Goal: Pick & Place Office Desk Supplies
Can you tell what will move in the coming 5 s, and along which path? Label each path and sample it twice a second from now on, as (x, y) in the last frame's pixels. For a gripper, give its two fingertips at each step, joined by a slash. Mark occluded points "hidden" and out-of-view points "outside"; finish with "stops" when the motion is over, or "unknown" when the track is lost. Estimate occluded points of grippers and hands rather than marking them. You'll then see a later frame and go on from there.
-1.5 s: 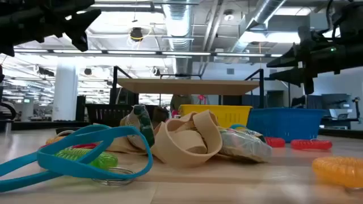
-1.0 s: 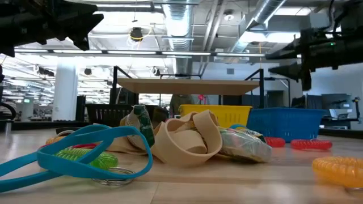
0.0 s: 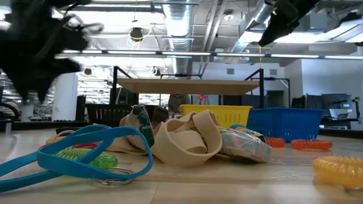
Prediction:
purple coil keychain: hidden hidden hidden hidden (112, 48) (136, 99) hidden hidden hidden hidden hidden
blue plastic basket: (286, 125) (286, 125) (286, 125) (286, 125) (286, 125) (286, 125) (286, 125) (286, 125) (297, 125) (299, 125) (301, 125)
robot's left gripper: (32, 107)/(18, 107) (4, 103)/outside outside outside (122, 50)/(122, 50) (135, 101)/(133, 100) (143, 24)/(138, 14) (127, 14)/(116, 4) (110, 15)/(93, 3) (99, 24)/(82, 14) (97, 30)/(81, 19)
robot's right gripper: (258, 44)/(260, 46) (264, 54)/(266, 55) (263, 52)/(265, 53) (262, 51)/(265, 53) (258, 51)/(262, 54) (262, 57)/(265, 59) (250, 72)/(252, 77) (259, 101)/(258, 104) (281, 113)/(281, 116) (270, 102)/(271, 108) (259, 136)/(261, 133)

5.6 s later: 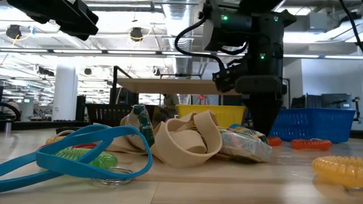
red coil keychain: (266, 141) (269, 111) (209, 47) (180, 18) (172, 12) (165, 8) (158, 31) (135, 91) hidden hidden hidden
blue plastic basket: (307, 125) (327, 126) (330, 126) stops
robot's left gripper: (97, 30)/(81, 20) (104, 26)/(91, 17) (134, 11)/(132, 1) (152, 20)/outside (165, 22)/outside (168, 26)/outside (166, 17)/(166, 15) (139, 96)/(140, 94) (140, 15)/outside outside (122, 7)/outside
robot's right gripper: (262, 148)/(264, 145) (270, 106)/(270, 105) (200, 42)/(200, 42) (171, 1)/(171, 1) (168, 4)/(168, 4) (167, 7)/(167, 7) outside (190, 29)/(197, 26) (224, 87)/(229, 86) (279, 129)/(277, 123) (296, 125)/(290, 127)

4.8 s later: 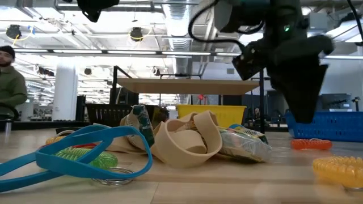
red coil keychain: (311, 144) (318, 145) (325, 145) (331, 146) (323, 145) (286, 107) (228, 45) (183, 7) (175, 12) (164, 31) (146, 69)
robot's left gripper: (120, 3)/outside (121, 5)/outside (121, 4)/outside (121, 4)/outside (120, 4)/outside outside (134, 2)/outside (150, 18)/outside (171, 20)/(169, 2) (177, 18)/(177, 16) (164, 52)/(164, 52)
robot's right gripper: (305, 124)/(299, 124) (289, 140)/(285, 137) (305, 141)/(299, 138) (311, 129)/(305, 128) (322, 154)/(315, 150) (262, 101)/(262, 100) (215, 8)/(215, 8) (188, 2)/(188, 2) (178, 9)/(178, 9) (175, 4)/(175, 5) (193, 21)/(197, 23)

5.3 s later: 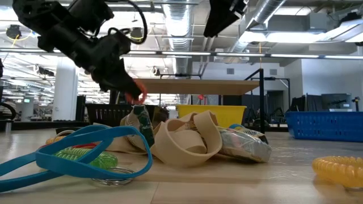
orange coil keychain: (344, 172) (344, 172) (344, 172) (344, 172) (342, 172) (335, 166) (334, 166) (330, 161) hidden hidden hidden
robot's left gripper: (140, 94)/(141, 93) (145, 32)/(136, 12) outside outside outside outside outside outside outside (132, 7)/outside (153, 1)/outside
robot's right gripper: (205, 37)/(210, 37) (213, 60)/(217, 64) (252, 73)/(250, 92) (328, 133)/(308, 145) (329, 159)/(309, 161) (335, 165)/(315, 165) (360, 188)/(337, 181) (350, 187)/(346, 185) (259, 52)/(259, 52) outside outside

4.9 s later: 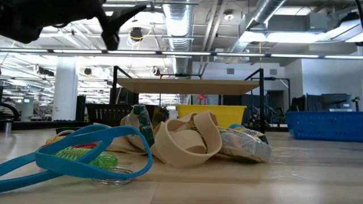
orange coil keychain: hidden hidden (151, 2) (143, 63) hidden hidden hidden hidden hidden hidden hidden
orange coil keychain: (66, 140) (66, 140) (66, 140) (66, 140) (66, 140) (66, 140) (66, 140) (66, 140) (66, 140) (65, 138) (76, 120)
black plastic basket: (123, 118) (123, 118) (123, 118) (123, 118) (123, 118) (126, 112) (135, 109) (143, 118) stops
robot's left gripper: (148, 2)/outside (162, 12)/outside (162, 2)/outside (149, 82)/(149, 81) (143, 91)/(147, 80) (107, 71)/(98, 56) (91, 125)/(93, 111) (88, 102)/(88, 79) (77, 132)/(83, 115) (74, 146)/(80, 136) (76, 145)/(76, 143)
robot's right gripper: outside outside outside (195, 7)/(198, 6) (199, 17)/(203, 17) (201, 81)/(202, 77) (202, 83)/(201, 78) (204, 81)/(202, 75) (212, 69)/(210, 63) (212, 62)/(210, 56) (212, 61)/(211, 55)

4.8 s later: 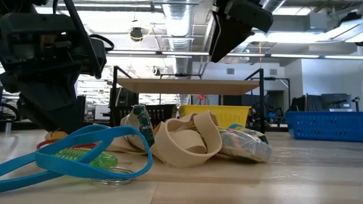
orange coil keychain: (65, 138) (93, 94) hidden hidden hidden hidden hidden hidden hidden hidden hidden
green coil keychain: (85, 162) (85, 162) (85, 162) (85, 162) (85, 162) (83, 162) (82, 163) (78, 164) (72, 165) (91, 142) (120, 32)
large blue rubber band: (73, 157) (73, 157) (73, 157) (73, 157) (73, 157) (73, 157) (74, 157) (74, 158) (73, 159) (80, 149) (89, 153)
robot's left gripper: (73, 151)/(76, 146) (99, 100)/(99, 99) (151, 49)/(151, 49) (155, 95)/(157, 92) (153, 40)/(152, 24) (101, 94)/(93, 77) (44, 149)/outside (82, 138)/(43, 139) (88, 155)/(50, 158) (72, 153)/(69, 153) (127, 2)/(127, 1)
robot's right gripper: (212, 62)/(211, 56) (212, 51)/(212, 45) (215, 37)/(217, 33) (219, 39)/(220, 34) (212, 46)/(214, 45) (227, 49)/(225, 51) (233, 31)/(228, 37) (232, 31)/(227, 37) (234, 32)/(228, 37) (236, 35)/(230, 39) (237, 37)/(235, 36)

